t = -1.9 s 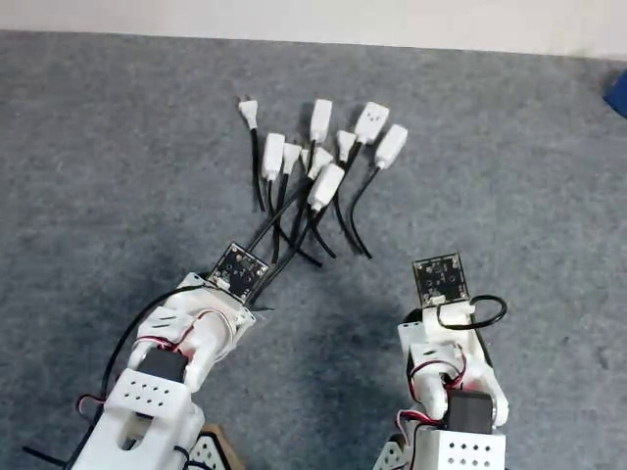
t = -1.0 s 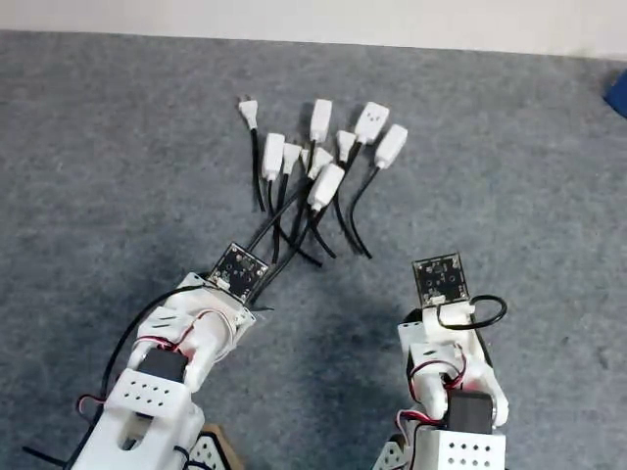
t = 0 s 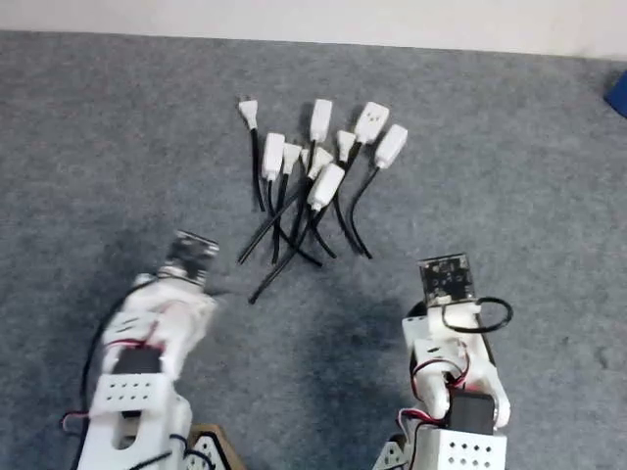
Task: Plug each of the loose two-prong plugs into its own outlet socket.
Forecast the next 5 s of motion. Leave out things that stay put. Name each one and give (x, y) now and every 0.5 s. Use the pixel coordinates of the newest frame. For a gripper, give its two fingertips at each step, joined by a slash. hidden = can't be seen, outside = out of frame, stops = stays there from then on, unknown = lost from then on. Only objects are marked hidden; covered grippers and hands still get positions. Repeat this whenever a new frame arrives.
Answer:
white outlet socket with black cord: (276, 187) (276, 187) (276, 187) (276, 187) (276, 187) (276, 187) (263, 177) (246, 157) (235, 133) (240, 141) (284, 250)
white two-prong plug with black cord: (254, 144) (254, 144) (254, 144) (254, 144) (254, 144) (254, 144) (248, 144) hidden hidden (236, 144) hidden
white two-prong plug with black cord: (283, 192) (283, 192) (283, 192) (283, 192) (283, 192) (283, 192) (265, 181) (261, 177) (260, 177) (260, 177) hidden
white two-prong plug with black cord: (293, 197) (293, 197) (293, 197) (293, 197) (293, 197) (293, 197) (287, 186) (279, 174) (282, 180) (285, 189) (285, 189)
left gripper: (176, 288)/(186, 292) (118, 297)/(127, 297) (117, 273)/(131, 277) (143, 220)/(174, 236) (251, 159)/(285, 185) (257, 164)/(289, 188) (257, 153)/(276, 167) (247, 131)/(265, 145) (240, 105)/(257, 120) (253, 113)/(266, 131) (304, 226)/(314, 244)
right gripper: (448, 313)/(438, 315) (454, 313)/(444, 315) (458, 299)/(447, 301) (438, 215)/(418, 219) (440, 247)/(405, 258) (440, 283)/(403, 296) (440, 288)/(403, 301) (436, 298)/(400, 313) (434, 302)/(399, 317) (434, 306)/(399, 322) (441, 313)/(406, 328)

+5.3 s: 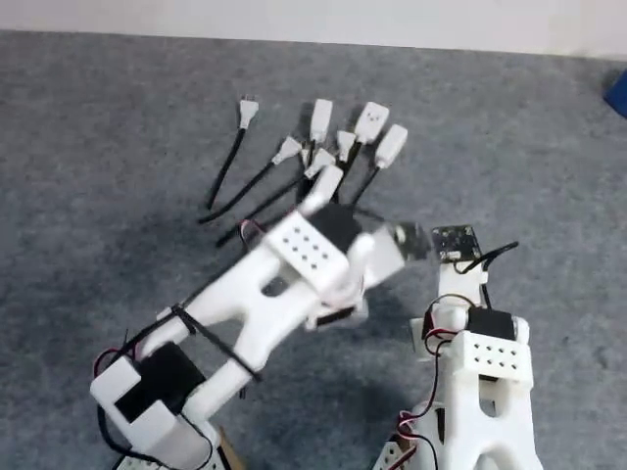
white outlet socket with black cord: (313, 325) (323, 336) (304, 354) (296, 361) (306, 354) (299, 346) (291, 338) (287, 332) (284, 323) (272, 296) (268, 284)
left gripper: (338, 299)/(345, 318) (344, 309)/(352, 331) (322, 326)/(333, 347) (312, 332)/(326, 354) (321, 323)/(336, 346) (315, 315)/(330, 338) (308, 307)/(325, 330) (303, 301)/(321, 324) (298, 294)/(314, 316) (281, 271)/(294, 296) (285, 261)/(293, 286)
right gripper: (453, 315)/(417, 327) (453, 315)/(417, 327) (453, 316)/(417, 328) (453, 316)/(417, 328) (453, 316)/(417, 328) (462, 314)/(426, 323) (471, 312)/(434, 319) stops

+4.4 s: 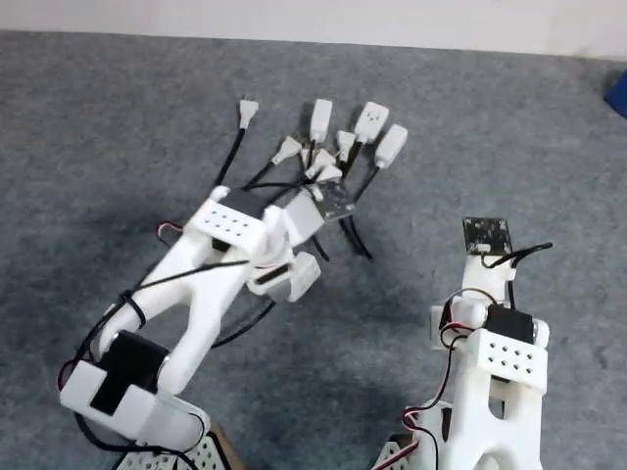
white outlet socket with black cord: (272, 299) (269, 286) (268, 277) (282, 289) (309, 316) (319, 321) (329, 325) stops
white outlet socket with black cord: (307, 215) (307, 216) (308, 218) (315, 227) (329, 246) (333, 252) (337, 257) stops
left gripper: (280, 273)/(294, 298) (284, 263)/(293, 288) (289, 256)/(295, 281) (305, 269)/(310, 293) (333, 295)/(337, 319) (329, 265)/(337, 291) (325, 235)/(337, 263) (248, 198)/(265, 221) (194, 190)/(215, 206) (185, 196)/(210, 207) (186, 197)/(213, 207)
right gripper: (474, 310)/(437, 316) (472, 311)/(435, 317) (468, 311)/(431, 318) (458, 308)/(422, 318) (460, 308)/(424, 317) (468, 306)/(432, 314) (476, 304)/(439, 310) (463, 268)/(426, 277) (410, 210)/(374, 222) (367, 181)/(331, 182) (352, 180)/(318, 170)

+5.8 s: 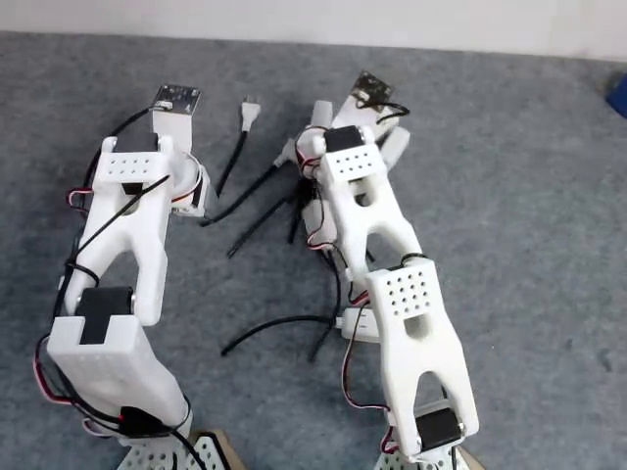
left gripper: (187, 198)/(215, 209) (191, 204)/(217, 215) (195, 211)/(220, 222) stops
right gripper: (333, 181)/(308, 164) (328, 177)/(303, 164) (323, 172)/(299, 164) (320, 171)/(296, 166) (322, 175)/(298, 170) (324, 172)/(301, 167) (323, 171)/(300, 166) (320, 171)/(296, 166) (318, 172)/(295, 167) (317, 176)/(294, 171) (314, 178)/(292, 173)

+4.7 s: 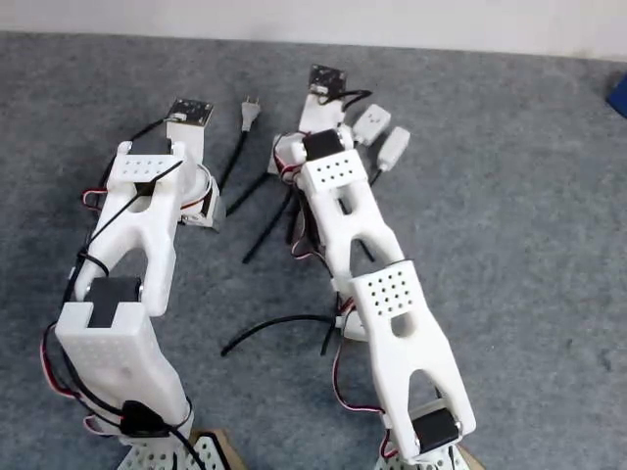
white outlet socket with black cord: (318, 154) (317, 154) (316, 154) (315, 154) (315, 154) (313, 154) (313, 154) (315, 154) hidden hidden (450, 170)
white outlet socket with black cord: (378, 175) (378, 175) (378, 175) (378, 175) (378, 175) (378, 175) (378, 175) (378, 175) (378, 175) (383, 176) (404, 182)
white two-prong plug with black cord: (290, 192) (289, 192) (289, 192) (288, 192) (286, 192) (284, 191) (284, 191) (282, 191) (297, 188) (333, 187) (443, 202)
right gripper: (315, 178)/(293, 173) (314, 178)/(291, 173) (312, 178)/(289, 173) (310, 178)/(287, 174) (303, 181)/(279, 176) (302, 177)/(275, 173) (306, 179)/(278, 175) (307, 177)/(292, 174) (324, 169)/(312, 166) (361, 162)/(351, 159) (468, 174)/(458, 172)

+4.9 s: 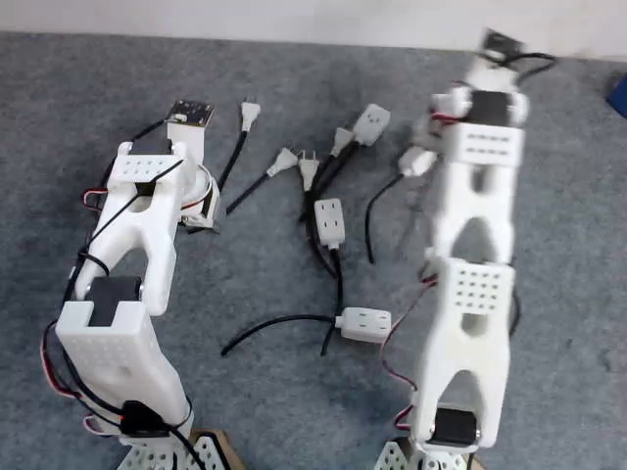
white outlet socket with black cord: (433, 159) (491, 200) (492, 214) (475, 232) (472, 240) (472, 240) hidden hidden hidden (472, 240) (472, 240)
white two-prong plug with black cord: (424, 191) (487, 232) (487, 247) (472, 273) (469, 285) (469, 285) (469, 285) (467, 285) (453, 294) (441, 303) (442, 306)
right gripper: (455, 159)/(445, 155) (498, 214)/(488, 216) (496, 227)/(486, 231) (498, 236)/(483, 247) (486, 230)/(469, 247) (451, 226)/(432, 245) (468, 250)/(449, 270) (465, 258)/(446, 274) (449, 269)/(435, 282) (436, 279)/(426, 287) (439, 276)/(429, 284)

